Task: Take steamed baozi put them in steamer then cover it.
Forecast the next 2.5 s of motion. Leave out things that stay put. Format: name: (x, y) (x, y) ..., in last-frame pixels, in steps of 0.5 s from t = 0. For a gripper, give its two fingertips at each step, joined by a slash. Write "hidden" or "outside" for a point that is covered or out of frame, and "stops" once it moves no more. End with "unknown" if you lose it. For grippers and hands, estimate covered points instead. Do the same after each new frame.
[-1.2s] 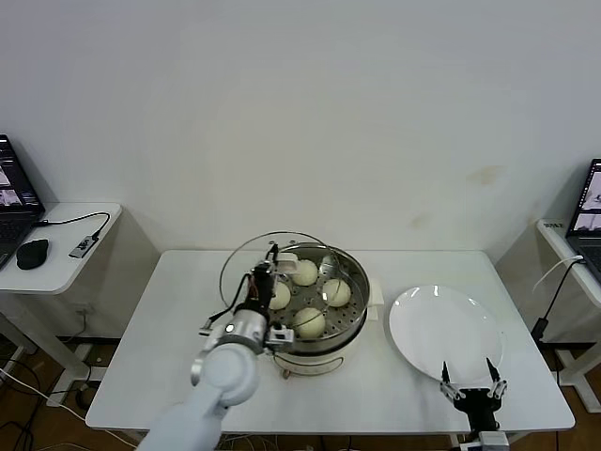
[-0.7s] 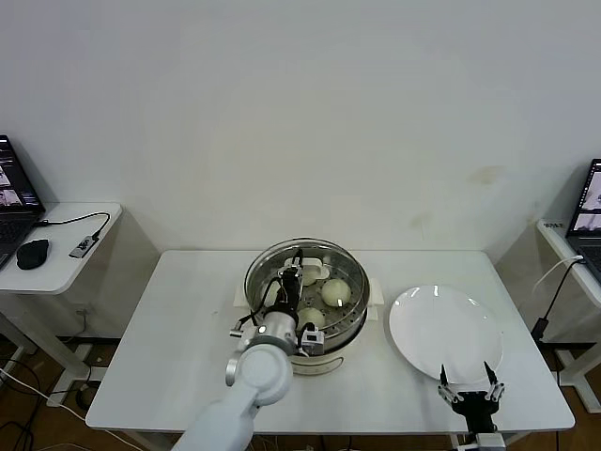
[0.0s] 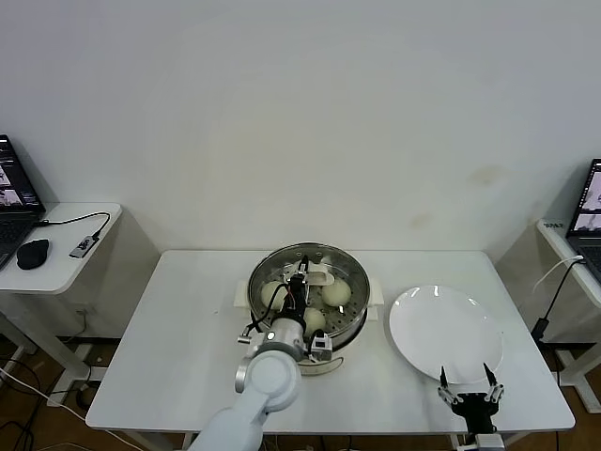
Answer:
robot's left gripper: (310, 258)/(311, 261) (310, 256)/(310, 263) (301, 255)/(304, 279) (233, 287)/(263, 312) (175, 352)/(217, 359) (162, 378)/(203, 379)
robot's right gripper: (489, 369)/(448, 370) (487, 369)/(447, 371) (486, 370)/(446, 372) (474, 364)/(434, 368) (455, 375)/(416, 383) (441, 385)/(403, 395)

